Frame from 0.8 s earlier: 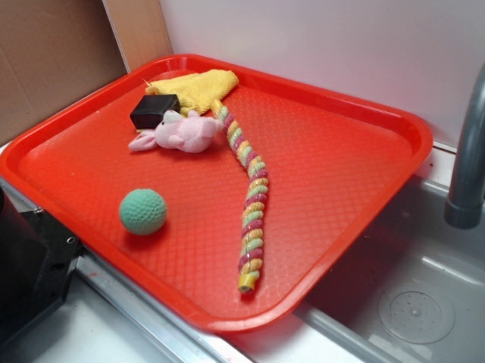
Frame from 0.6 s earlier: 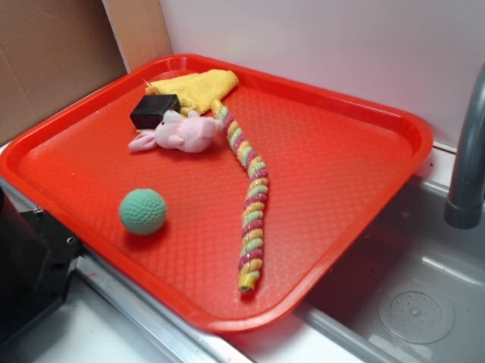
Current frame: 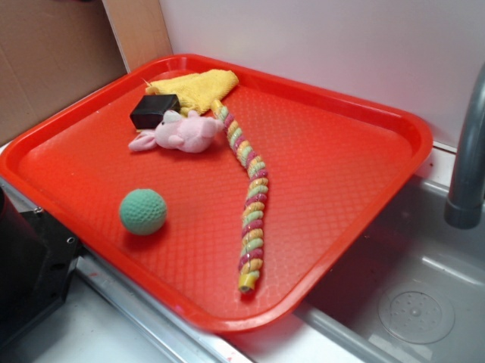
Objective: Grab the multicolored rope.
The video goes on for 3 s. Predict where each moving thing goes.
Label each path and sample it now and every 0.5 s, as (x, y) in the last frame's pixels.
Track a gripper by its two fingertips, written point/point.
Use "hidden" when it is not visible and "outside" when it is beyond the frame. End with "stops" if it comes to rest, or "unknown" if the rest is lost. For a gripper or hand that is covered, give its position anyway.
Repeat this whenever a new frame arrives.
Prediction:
multicolored twisted rope: (257, 190) (257, 190) (257, 190) (257, 190) (247, 179) (224, 152) (200, 124)
robot's right gripper: outside (109, 52)/(180, 34) (186, 113)/(253, 94) (220, 169)/(283, 153) (241, 190)/(294, 177) (256, 185)/(285, 179) (226, 136)/(252, 136)

